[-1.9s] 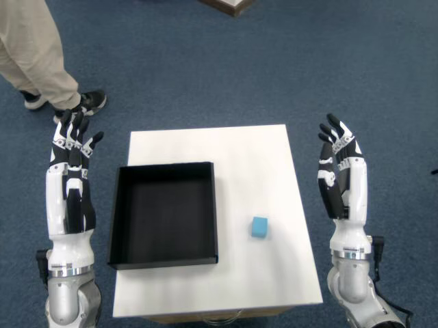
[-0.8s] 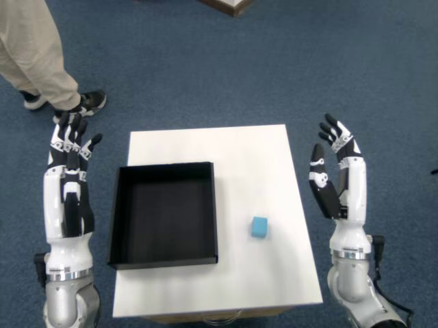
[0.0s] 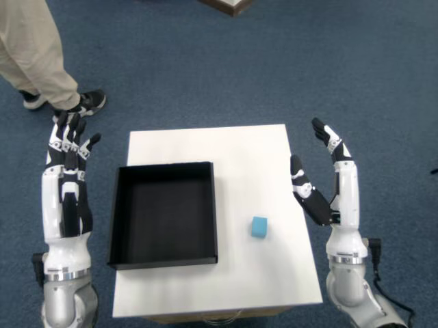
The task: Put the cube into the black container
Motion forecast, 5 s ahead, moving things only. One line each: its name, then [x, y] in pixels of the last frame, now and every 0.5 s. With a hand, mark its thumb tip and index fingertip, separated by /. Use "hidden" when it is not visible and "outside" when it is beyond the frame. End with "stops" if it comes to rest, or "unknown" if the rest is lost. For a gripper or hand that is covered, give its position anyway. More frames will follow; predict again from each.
left robot hand: [71, 152]/[64, 113] [71, 146]/[64, 106] [73, 146]/[66, 108] [73, 145]/[67, 106] [74, 144]/[66, 103] [73, 139]/[65, 97] [74, 134]/[67, 93] [72, 134]/[65, 94] [72, 134]/[65, 93] [71, 130]/[64, 89] [78, 127]/[70, 85]
right robot hand: [294, 156]/[314, 120] [283, 163]/[303, 131] [275, 169]/[296, 135] [266, 185]/[285, 149] [259, 195]/[277, 160] [258, 200]/[275, 167] [259, 205]/[277, 175] [262, 218]/[277, 186] [258, 234]/[272, 199] [257, 243]/[271, 210] [257, 240]/[272, 209]

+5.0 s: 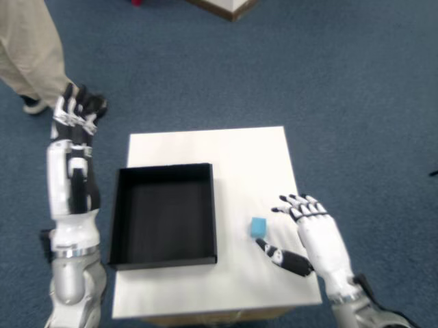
left robot hand: [78, 127]/[70, 85] [79, 124]/[70, 84] [81, 120]/[72, 79] [81, 115]/[73, 73] [84, 113]/[75, 68] [85, 112]/[75, 67] [83, 111]/[74, 66] [93, 109]/[84, 63] [96, 109]/[87, 62] [94, 111]/[85, 64] [94, 112]/[83, 65]
right robot hand: [257, 240]/[272, 209] [258, 235]/[274, 206] [259, 234]/[275, 206] [259, 233]/[276, 206] [259, 231]/[276, 204] [261, 233]/[277, 206] [260, 242]/[276, 215] [257, 248]/[272, 221] [250, 245]/[266, 217] [246, 236]/[261, 208] [248, 234]/[264, 206]

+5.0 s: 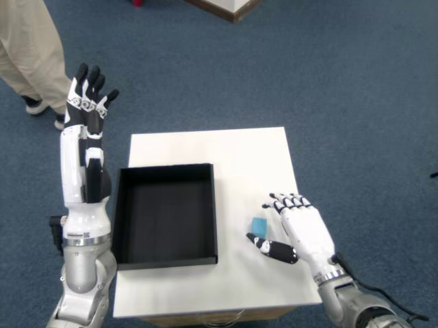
left robot hand: [94, 112]/[83, 65] [90, 114]/[81, 65] [87, 112]/[76, 63] [86, 111]/[74, 62] [87, 111]/[76, 64] [90, 113]/[79, 66] [94, 115]/[84, 67] [101, 117]/[91, 69] stops
right robot hand: [248, 234]/[264, 206] [252, 237]/[267, 209] [257, 242]/[272, 215] [259, 246]/[274, 219] [259, 248]/[274, 222] [256, 245]/[271, 220] [252, 244]/[267, 218] [250, 239]/[265, 214] [250, 235]/[265, 212] [251, 235]/[266, 213] [253, 234]/[267, 215]

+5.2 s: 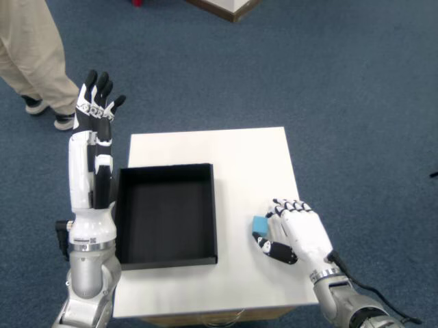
blue cube: [260, 226] [260, 226] [260, 226] [259, 226] [258, 227] [258, 227] [260, 226] [260, 225] [259, 224] [256, 221] [249, 213]
right robot hand: [254, 234]/[268, 215] [255, 234]/[267, 216] [255, 234]/[267, 217] [255, 233]/[266, 217] [254, 234]/[265, 218] [254, 234]/[266, 218] [255, 233]/[267, 217] [256, 232]/[268, 217] [254, 232]/[267, 216] [251, 229]/[263, 213] [246, 223]/[257, 204]

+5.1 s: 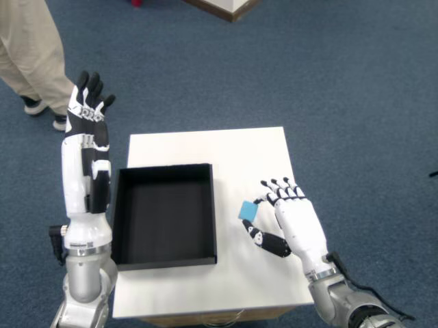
blue cube: [248, 211] [238, 204] [229, 197] [216, 190] [197, 185] [180, 188] [172, 197] [172, 202] [184, 204] [195, 207] [194, 210]
left robot hand: [101, 122]/[85, 72] [99, 119]/[83, 71] [98, 116]/[81, 69] [97, 114]/[80, 69] [93, 118]/[76, 69] [88, 120]/[72, 70] [86, 121]/[69, 70] [89, 123]/[73, 72] stops
right robot hand: [244, 221]/[255, 202] [235, 215]/[246, 195] [226, 209]/[236, 187] [215, 202]/[224, 179] [197, 200]/[205, 173] [180, 204]/[187, 174] [171, 211]/[177, 182] [172, 215]/[178, 188] [174, 213]/[178, 184] [176, 210]/[178, 180] [175, 209]/[177, 180]

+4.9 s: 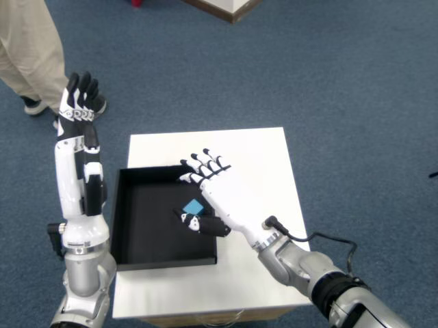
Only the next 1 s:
right robot hand: [174, 210]/[177, 180] [176, 206]/[178, 178] [206, 196]/[212, 169]

